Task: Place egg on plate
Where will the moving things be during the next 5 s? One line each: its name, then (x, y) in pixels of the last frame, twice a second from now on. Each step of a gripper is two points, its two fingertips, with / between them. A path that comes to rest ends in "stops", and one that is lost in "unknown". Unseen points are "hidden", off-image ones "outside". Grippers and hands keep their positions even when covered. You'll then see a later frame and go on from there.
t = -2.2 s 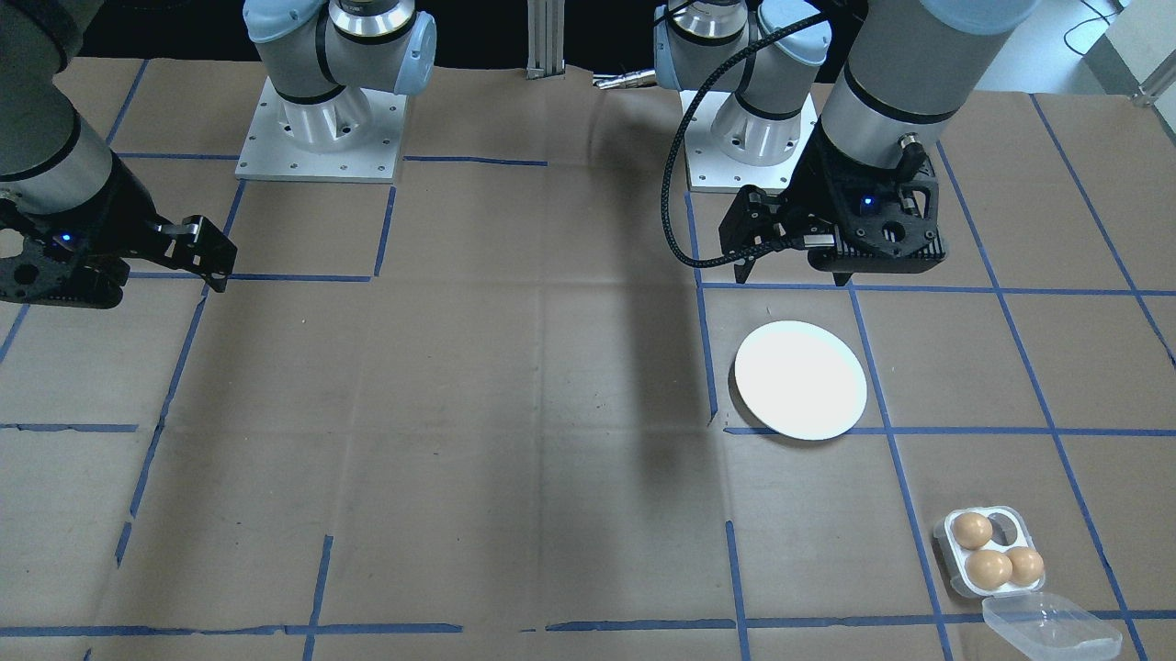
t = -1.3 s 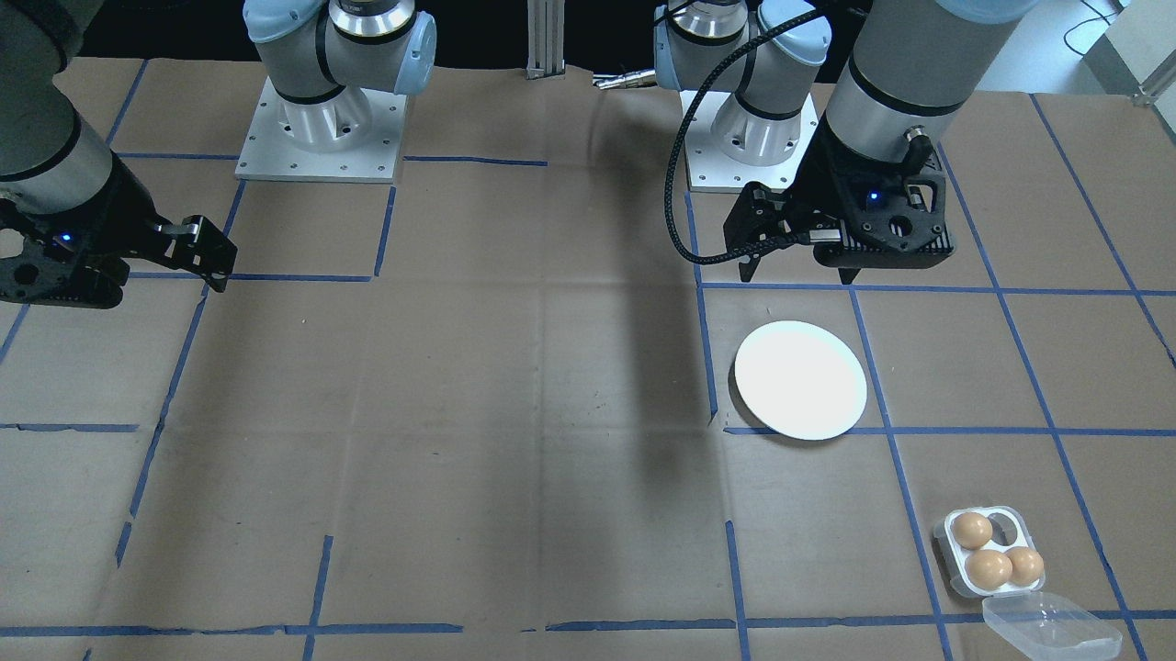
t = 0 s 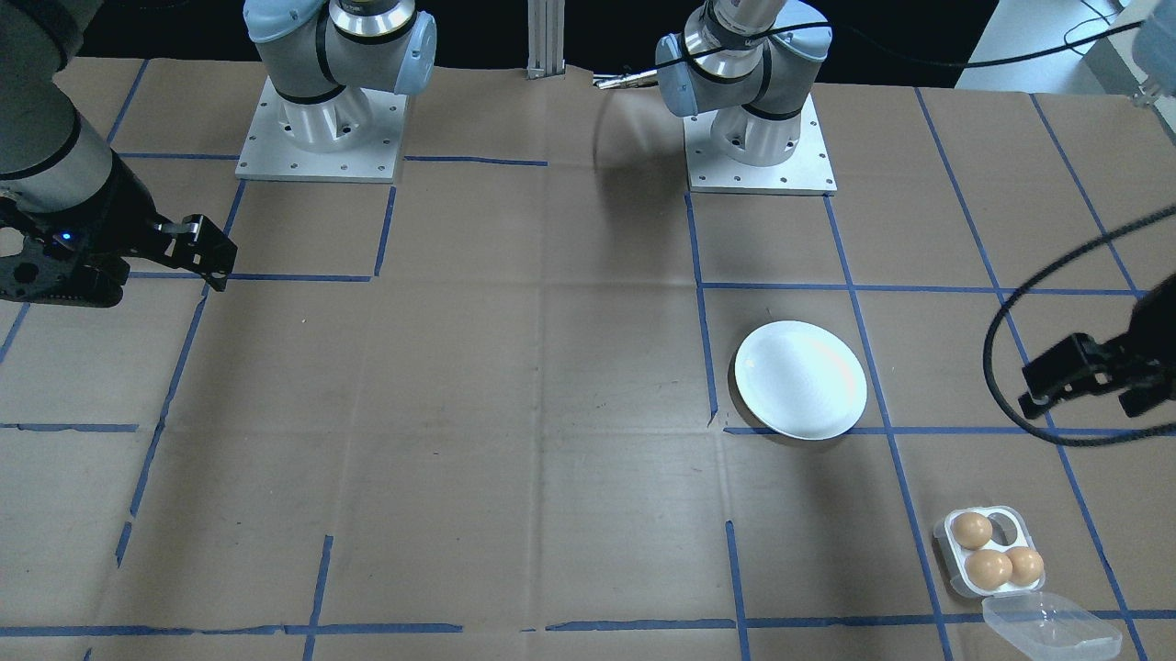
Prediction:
brown egg: (972, 531) (972, 531) (972, 531) (972, 531) (973, 531) (973, 532) (975, 533) (978, 534) (985, 511) (997, 463) (1009, 414)
robot's left gripper: (1124, 404)/(1030, 407) (1174, 477)/(1088, 477) (1095, 488)/(1019, 487) (1037, 513)/(967, 512) (1010, 520)/(945, 519) (1015, 527)/(955, 527) (1001, 529)/(956, 528) (989, 530)/(964, 529) (985, 529)/(973, 529) (1012, 510)/(1001, 510) (1020, 418)/(1010, 418)

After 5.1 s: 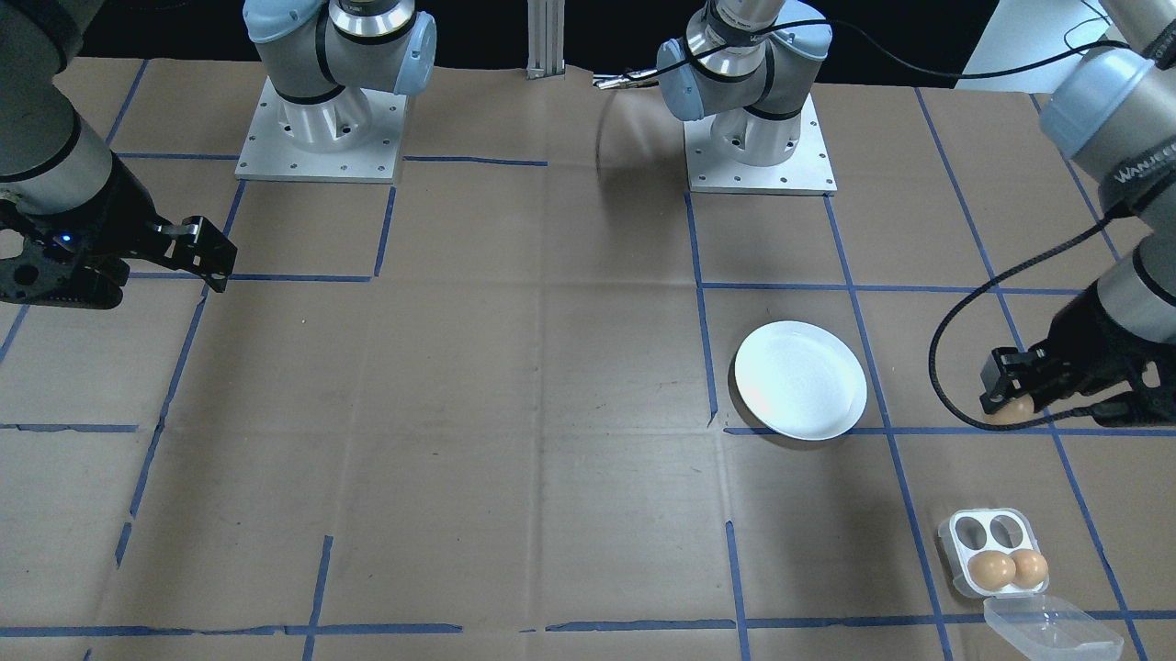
brown egg: (1011, 408) (923, 395) (834, 382) (810, 389) (816, 404) (820, 415) stops
robot's left gripper: (1008, 407)/(998, 408) (881, 364)/(871, 365) (820, 367)/(810, 367) (817, 379)/(786, 378) (840, 378)/(776, 378) (865, 371)/(797, 372) (951, 394)/(876, 399) (1068, 453)/(991, 460) (1110, 487)/(1028, 481) (1106, 507)/(1024, 463) (1094, 527)/(1029, 460)

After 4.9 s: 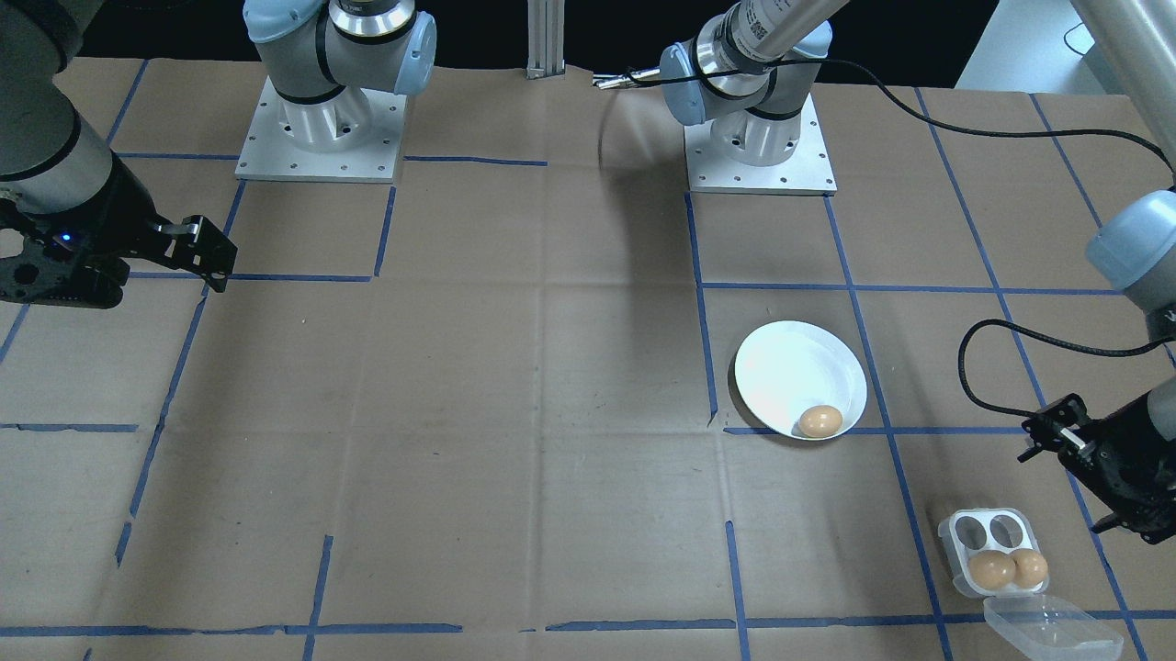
robot's left gripper: (1096, 524)/(1028, 460) (1106, 564)/(1048, 491) (1084, 590)/(1033, 517) (1057, 593)/(1011, 522) (1048, 598)/(1005, 528) (1046, 600)/(1008, 538) (1037, 592)/(1009, 546) (1051, 586)/(1024, 544) (1046, 584)/(1026, 555) (1040, 583)/(1026, 563) (1068, 576)/(1053, 557)

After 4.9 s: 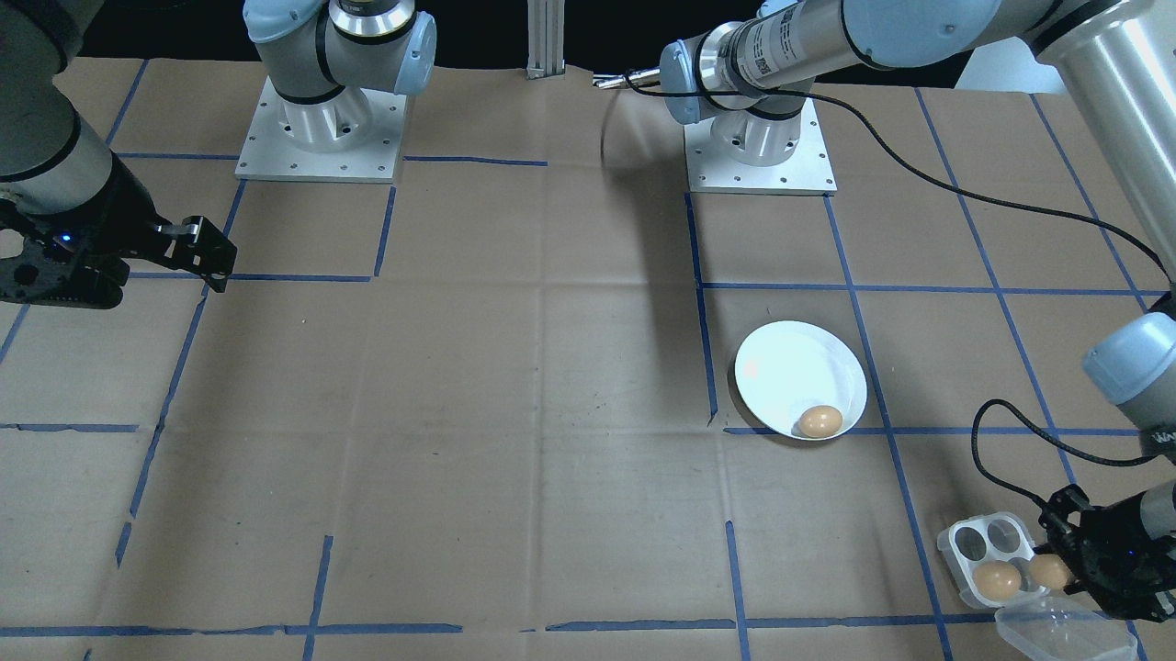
brown egg: (1049, 571) (1011, 491) (973, 411) (877, 347) (834, 346) (810, 359) (785, 372) (775, 377) (766, 382) (757, 387) (757, 387)
robot's left gripper: (1061, 578)/(1047, 559) (1100, 530)/(1083, 510) (1026, 422)/(1008, 405) (885, 350)/(867, 337) (826, 349)/(808, 341) (808, 365)/(783, 360) (824, 368)/(761, 357) (848, 380)/(780, 371) (898, 375)/(825, 371) (1010, 420)/(932, 423) (1106, 535)/(1027, 543)

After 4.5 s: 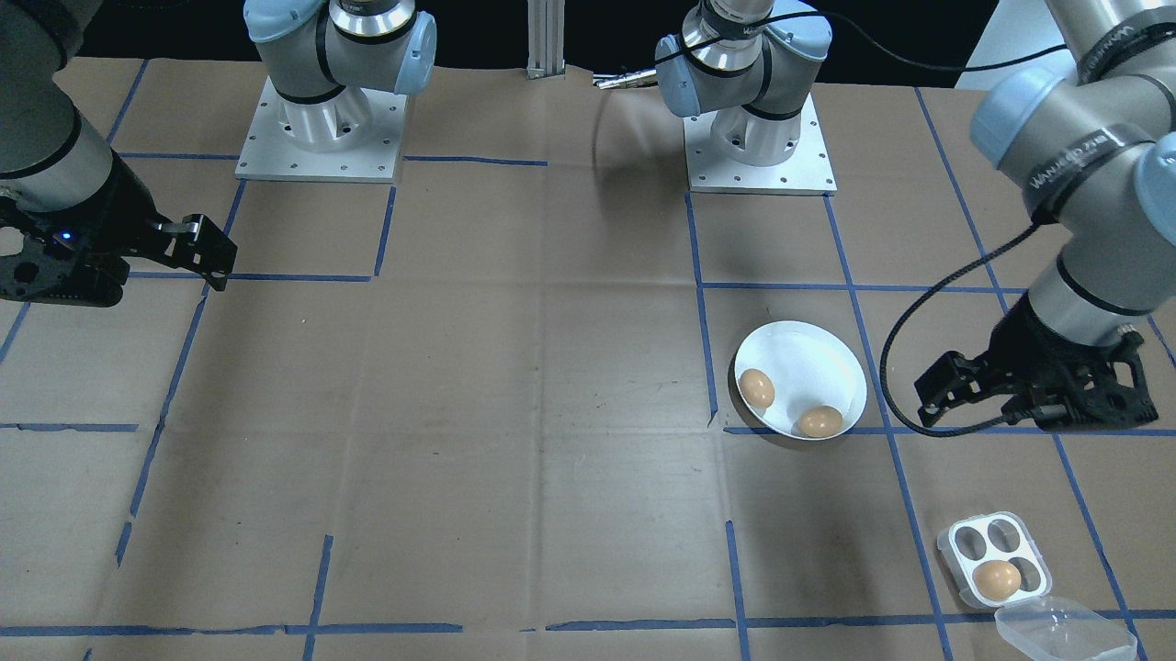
brown egg: (996, 580) (996, 580) (996, 580) (996, 580) (996, 580) (1000, 580) (1005, 580) (1012, 580) (1019, 579) (1027, 579) (987, 503)
robot's left gripper: (1007, 418)/(929, 420) (1105, 532)/(1026, 540) (1093, 577)/(1022, 587) (1038, 567)/(972, 575) (1032, 568)/(974, 575) (1023, 572)/(980, 577) (1030, 574)/(990, 579) (1031, 575)/(990, 580) (1016, 577)/(995, 580) (1027, 576)/(1008, 578) (1056, 529)/(1038, 531)

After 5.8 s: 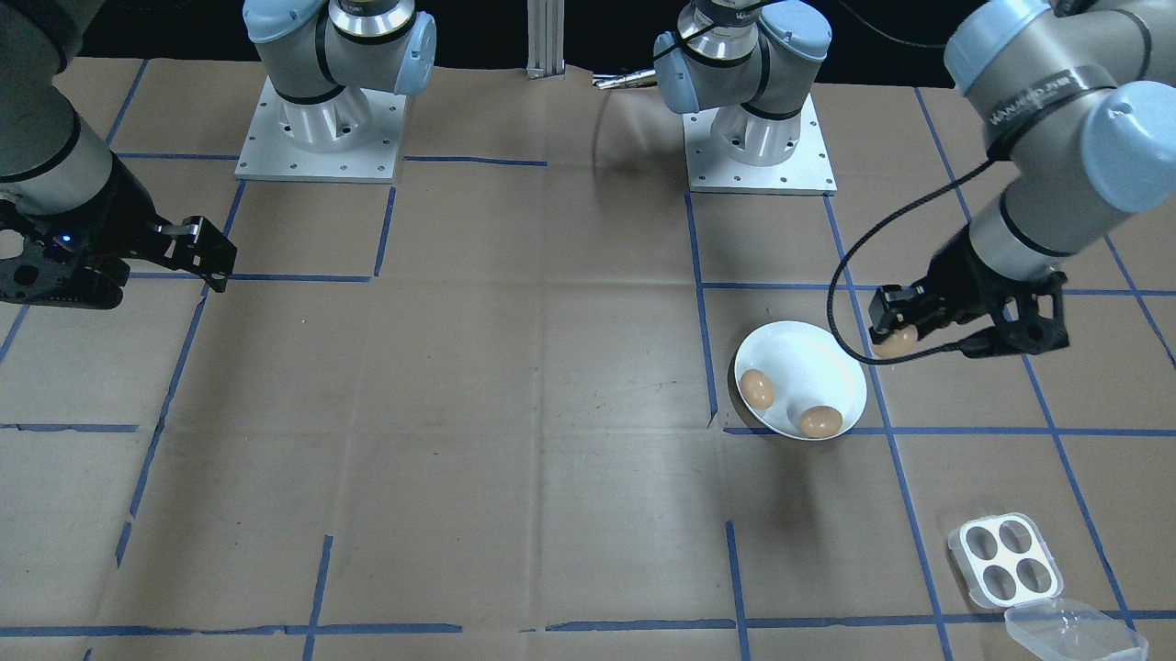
brown egg: (895, 342) (848, 347) (810, 349) (794, 344) (778, 338) stops
robot's left gripper: (903, 340)/(888, 342) (836, 332)/(821, 333) (840, 348)/(789, 351) (852, 350)/(791, 354) (908, 350)/(839, 356) (934, 289)/(853, 301) (841, 245)/(755, 256) (823, 226)/(737, 228) (834, 233)/(747, 232) (844, 248)/(754, 248) (847, 252)/(756, 251)

